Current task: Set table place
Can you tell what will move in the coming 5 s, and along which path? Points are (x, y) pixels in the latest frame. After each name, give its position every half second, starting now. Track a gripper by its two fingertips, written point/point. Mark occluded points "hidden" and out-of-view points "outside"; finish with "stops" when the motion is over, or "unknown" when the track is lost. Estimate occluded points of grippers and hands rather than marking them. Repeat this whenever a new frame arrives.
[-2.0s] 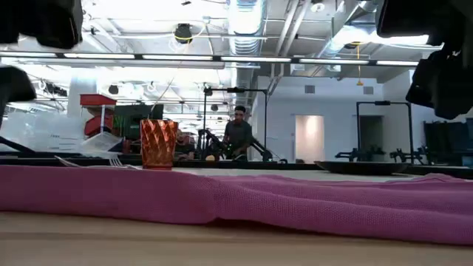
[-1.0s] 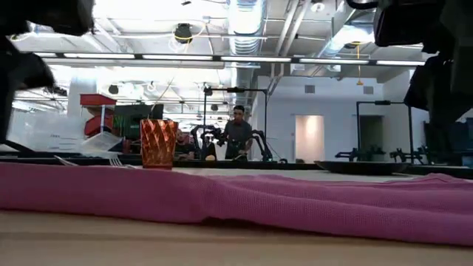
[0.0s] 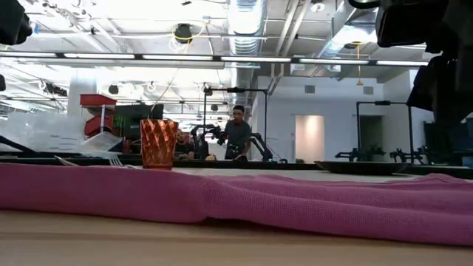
purple cloth napkin: (244, 201) (246, 201) (252, 200) (275, 200) (280, 202) (276, 202) (275, 202) (278, 202) (286, 192) (285, 184) (272, 186)
left gripper: outside outside outside (29, 143)/(35, 138) (65, 126)/(74, 125) (107, 115)/(113, 113) (133, 121)/(137, 120) (141, 125)/(145, 123) (145, 131)/(149, 130) (148, 152)/(154, 151) (158, 157)/(165, 153)
right gripper: (439, 161)/(458, 164) (428, 157)/(452, 164) (415, 151)/(446, 164) (386, 143)/(421, 155) (358, 138)/(374, 132) (417, 161)/(434, 159) (449, 179)/(459, 176) (464, 186)/(470, 182) (450, 147)/(456, 144) (446, 143)/(453, 140) (439, 154)/(448, 149)

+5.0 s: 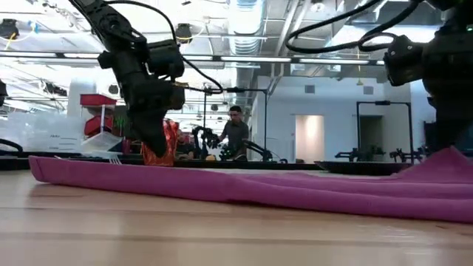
purple cloth napkin: (272, 186) (268, 188) (264, 181) (262, 177) (261, 177) (268, 174) (292, 144) (285, 100) (281, 80) (278, 60) (268, 92)
left gripper: (158, 157)/(165, 153) (154, 169)/(160, 168) (169, 141)/(174, 139) (174, 123)/(178, 121) (170, 122)/(175, 120) (170, 119)/(174, 117) (185, 71)/(190, 69) (174, 30)/(178, 27) (165, 18)/(170, 16) (157, 6)/(162, 5) (139, 22)/(144, 21)
right gripper: (439, 154)/(448, 149) (439, 163)/(460, 166) (452, 157)/(468, 161) (463, 166)/(472, 168) (463, 179)/(470, 178) (441, 144)/(448, 142) (412, 74)/(418, 72) (398, 24)/(404, 22) outside outside outside

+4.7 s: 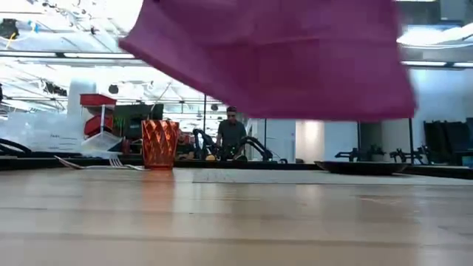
purple cloth napkin: (277, 52) (262, 118) (248, 185) (248, 185) (248, 186) (248, 186) stops
left gripper: (154, 1)/(159, 0) (129, 36)/(134, 35) (103, 72)/(110, 69) (67, 108)/(71, 105) (30, 145)/(31, 140) (0, 174)/(1, 169) (1, 176)/(6, 171) (1, 177)/(10, 173) (1, 181)/(6, 174) (0, 185)/(0, 176) (0, 192)/(0, 182)
right gripper: outside outside (411, 30)/(418, 29) (419, 60)/(426, 60) (427, 90)/(435, 92) (433, 114)/(441, 117) stops

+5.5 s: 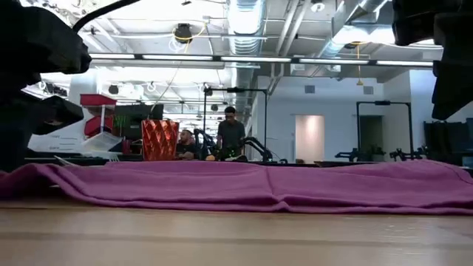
purple cloth napkin: (251, 187) (241, 169) (231, 151) (231, 158) (231, 164) (231, 164) (231, 164) (231, 164) (231, 164) (231, 164) (234, 161)
left gripper: (0, 185)/(9, 177) (72, 96)/(79, 90) (145, 7)/(149, 2) (159, 19)/(162, 13) (172, 31)/(175, 24) (173, 34)/(176, 29) stops
right gripper: (434, 117)/(442, 120) (406, 98)/(413, 100) (378, 80)/(384, 80) (380, 100)/(387, 103) (383, 120)/(389, 126) (368, 123)/(374, 132) (307, 135)/(314, 142) (290, 166)/(295, 168) (285, 142)/(290, 152) (263, 92)/(271, 115) (255, 171)/(281, 163)

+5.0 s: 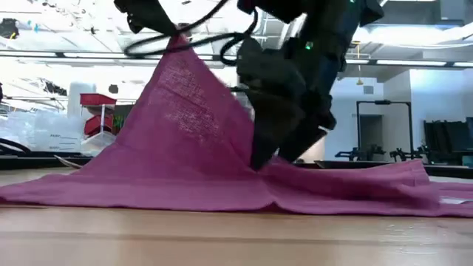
purple cloth napkin: (234, 161) (232, 163) (229, 165) (229, 166) (229, 166) (229, 166) (229, 166) (235, 160) (246, 151) (270, 134) (269, 123)
left gripper: (175, 37)/(178, 32) (173, 38)/(176, 32) (169, 40)/(172, 34) (167, 41)/(170, 35) (167, 41)/(170, 35) (167, 41)/(170, 35) (168, 41)/(171, 35) (169, 41)/(172, 35) (170, 40)/(173, 34) (173, 33)/(177, 26) (181, 18)/(184, 11)
right gripper: (255, 171)/(281, 163) (298, 95)/(308, 95) (282, 43)/(286, 65) (238, 81)/(252, 108) (229, 115)/(251, 127) (218, 105)/(244, 119) (213, 126)/(242, 138) (261, 152)/(279, 152) (311, 143)/(317, 137) (336, 60)/(342, 57) (337, 42)/(342, 39)

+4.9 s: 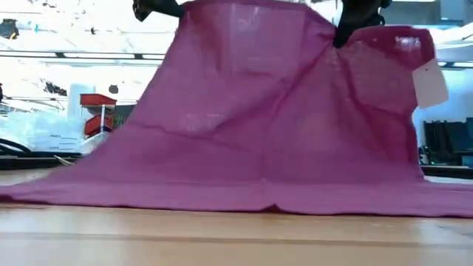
purple cloth napkin: (270, 126) (269, 110) (281, 89) (310, 77) (345, 74) (381, 74) (380, 82) (357, 93) (347, 94) (338, 95) (333, 96)
left gripper: (181, 18)/(184, 11) outside outside outside outside outside outside (219, 71)/(229, 63) (200, 84)/(209, 78) (181, 97)/(188, 93) (170, 105)/(175, 101)
right gripper: (336, 47)/(341, 45) (342, 24)/(347, 21) outside outside outside outside outside outside outside outside outside

